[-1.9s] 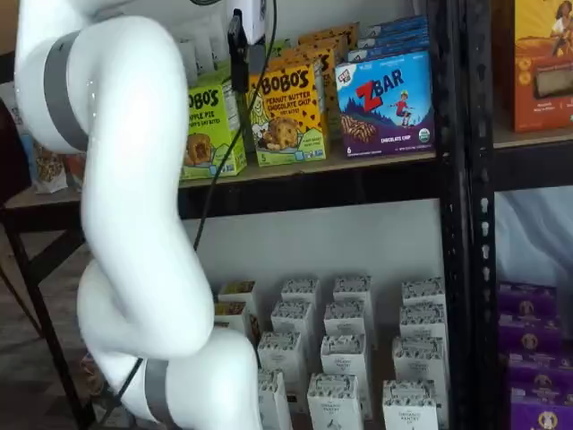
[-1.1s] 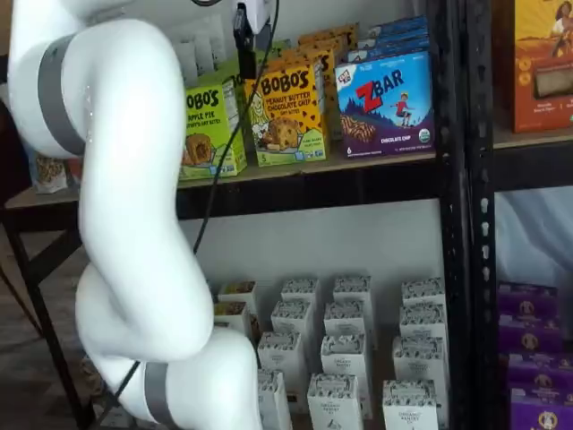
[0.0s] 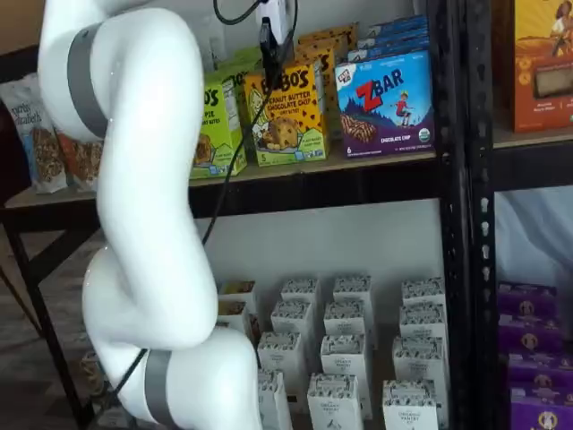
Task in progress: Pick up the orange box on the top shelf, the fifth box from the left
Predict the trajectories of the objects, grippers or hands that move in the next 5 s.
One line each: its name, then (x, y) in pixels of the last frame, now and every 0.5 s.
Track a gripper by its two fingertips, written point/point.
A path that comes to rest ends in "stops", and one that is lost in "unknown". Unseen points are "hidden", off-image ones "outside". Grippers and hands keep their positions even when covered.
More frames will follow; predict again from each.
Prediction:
gripper: (277, 84)/(288, 59) (272, 88)/(283, 64) (267, 94)/(278, 71) (264, 100)/(275, 78) (262, 104)/(273, 82) (260, 105)/(272, 83) (263, 103)/(271, 88) (263, 103)/(271, 89) (264, 102)/(270, 90) (264, 100)/(268, 93) (263, 96)/(266, 89)

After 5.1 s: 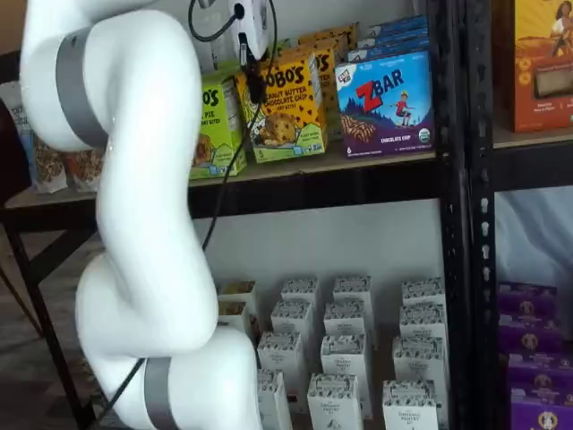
orange Bobo's peanut butter chocolate chip box: (282, 108) (277, 106) (272, 104) (274, 116) (273, 131) (265, 143) (257, 148) (250, 152) (243, 158) stops
gripper: (262, 95)/(266, 88) (254, 90)/(258, 83) (248, 89)/(253, 82) (249, 104)/(254, 97) (246, 119)/(251, 112) (239, 126)/(245, 120) (230, 128)/(236, 123) (224, 130)/(230, 126) (221, 134)/(227, 128) (213, 136)/(219, 130) (217, 137)/(223, 130)

